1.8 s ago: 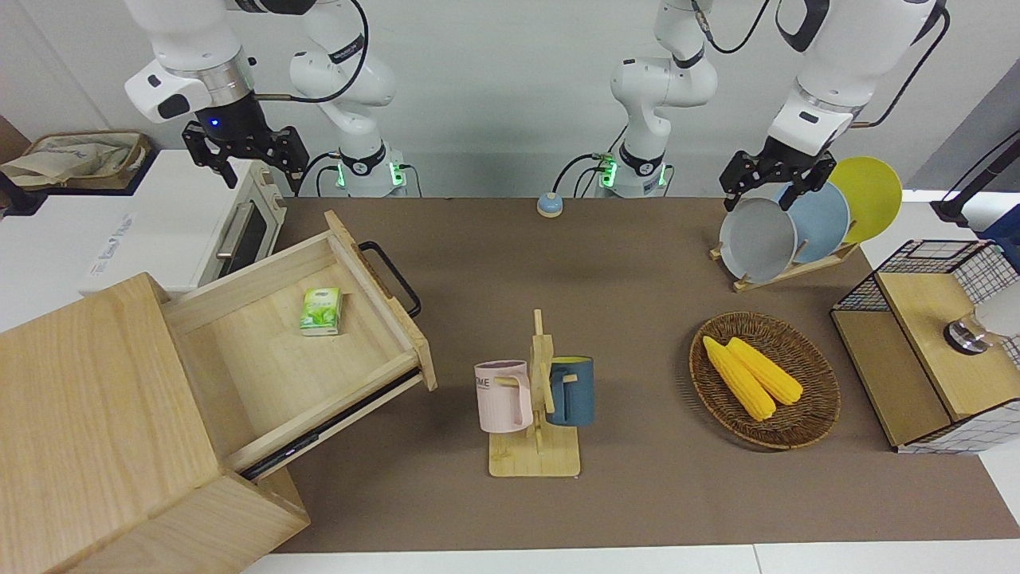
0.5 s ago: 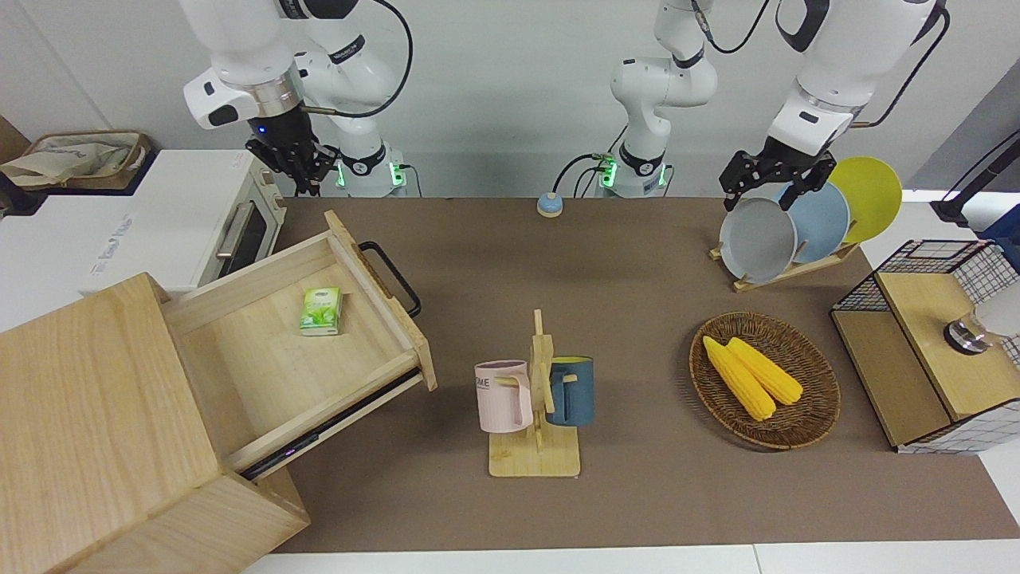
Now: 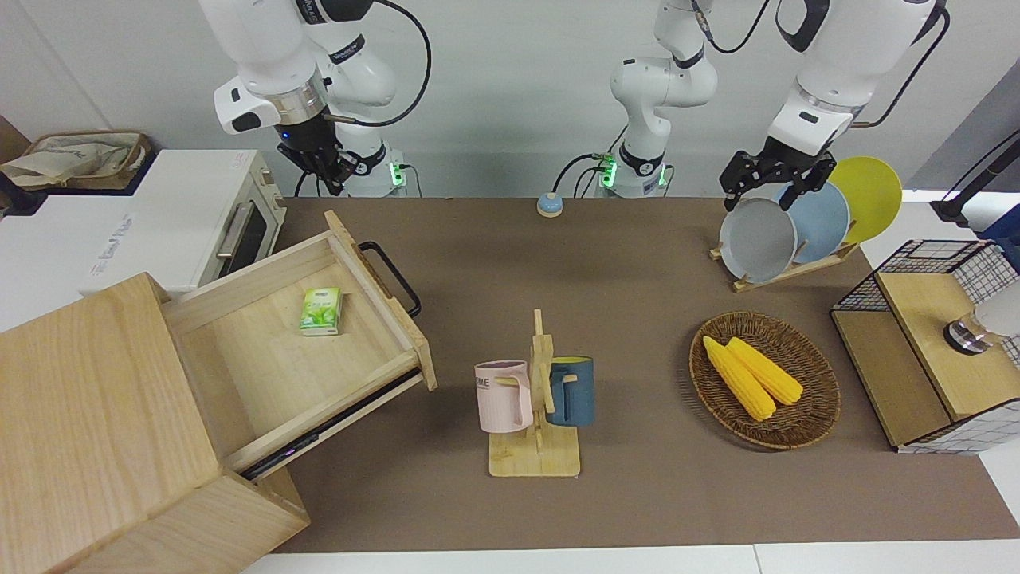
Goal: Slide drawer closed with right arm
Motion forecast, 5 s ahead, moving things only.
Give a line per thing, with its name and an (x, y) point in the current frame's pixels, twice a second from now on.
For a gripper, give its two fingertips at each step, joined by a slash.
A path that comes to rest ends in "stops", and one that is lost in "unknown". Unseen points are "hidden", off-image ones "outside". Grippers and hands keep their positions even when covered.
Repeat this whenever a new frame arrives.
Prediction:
wooden drawer with black handle: (295, 341) (295, 341) (295, 341) (295, 341) (295, 341) (295, 341) (295, 341) (290, 343) (286, 346) (269, 354) (250, 364)
small green packet: (320, 311) (320, 311) (320, 311) (320, 311) (320, 311) (320, 311) (320, 311) (316, 313) (311, 315) (295, 323) (276, 332)
robot's right gripper: (338, 190)/(339, 191) (372, 200)/(373, 200) (397, 224)/(398, 224) (405, 240)/(405, 240) (413, 254)/(413, 255) (411, 273)/(411, 273) (406, 282)/(407, 282) (402, 288)/(403, 289) (395, 292)/(395, 293) (386, 300)/(387, 301) (370, 315)/(370, 316)

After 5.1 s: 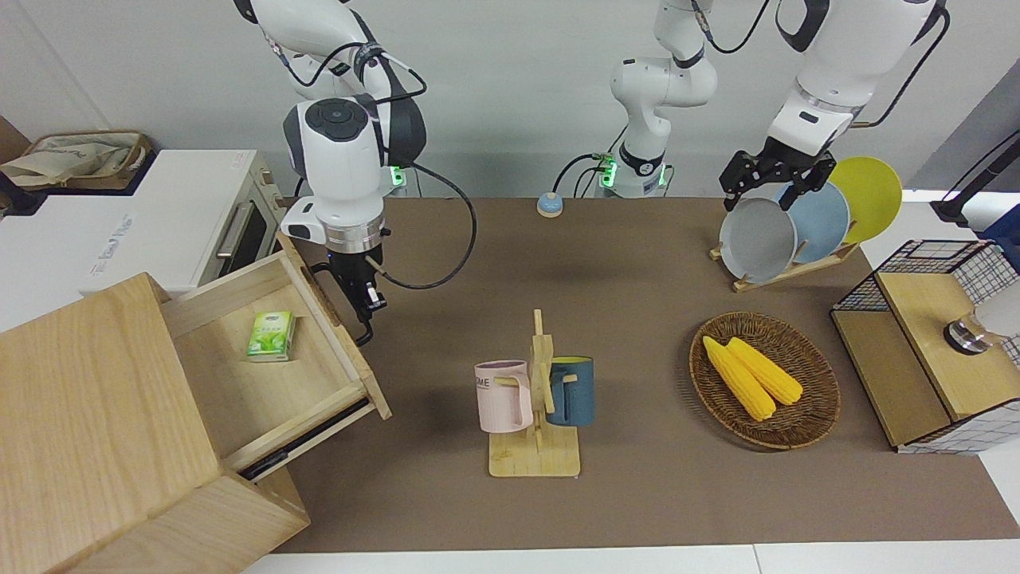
wooden drawer with black handle: (245, 367) (222, 379) (199, 391) (174, 404) (146, 419) (128, 429) (121, 432) stops
small green packet: (271, 335) (248, 347) (225, 359) (201, 372) (177, 384) hidden hidden hidden hidden hidden hidden
robot's right gripper: (366, 318)/(366, 319) (349, 325)/(350, 326) (324, 337)/(324, 337) (301, 345)/(301, 345) (272, 354)/(272, 355) (254, 361)/(254, 361) (250, 363)/(250, 363) (247, 363)/(248, 363) (244, 364)/(244, 364) (245, 360)/(245, 360) (275, 319)/(300, 333)

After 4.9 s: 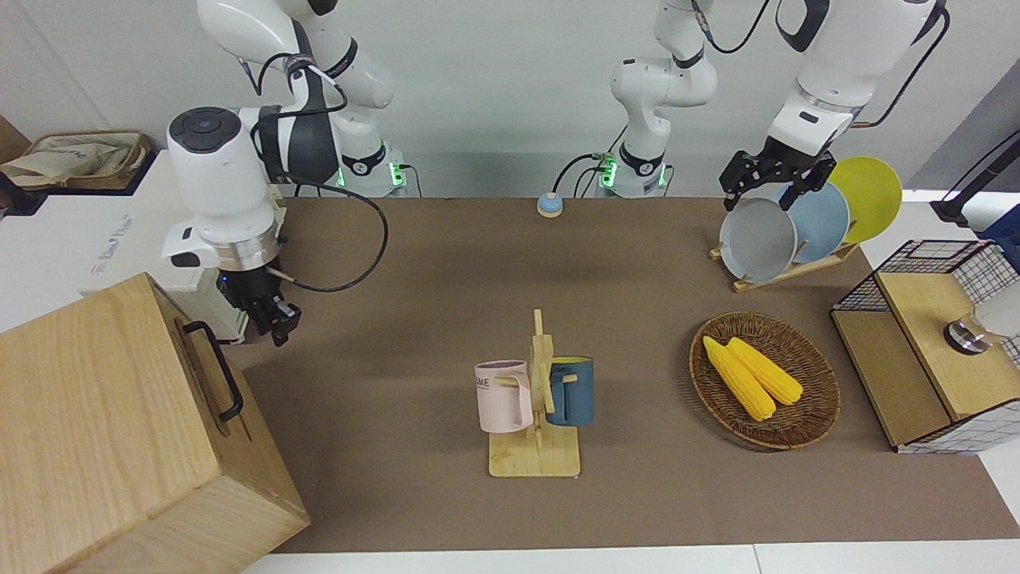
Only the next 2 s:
robot's right gripper: (268, 332)/(283, 342) (276, 288)/(325, 305) (267, 256)/(321, 264) (264, 218)/(320, 224) (257, 205)/(313, 206)

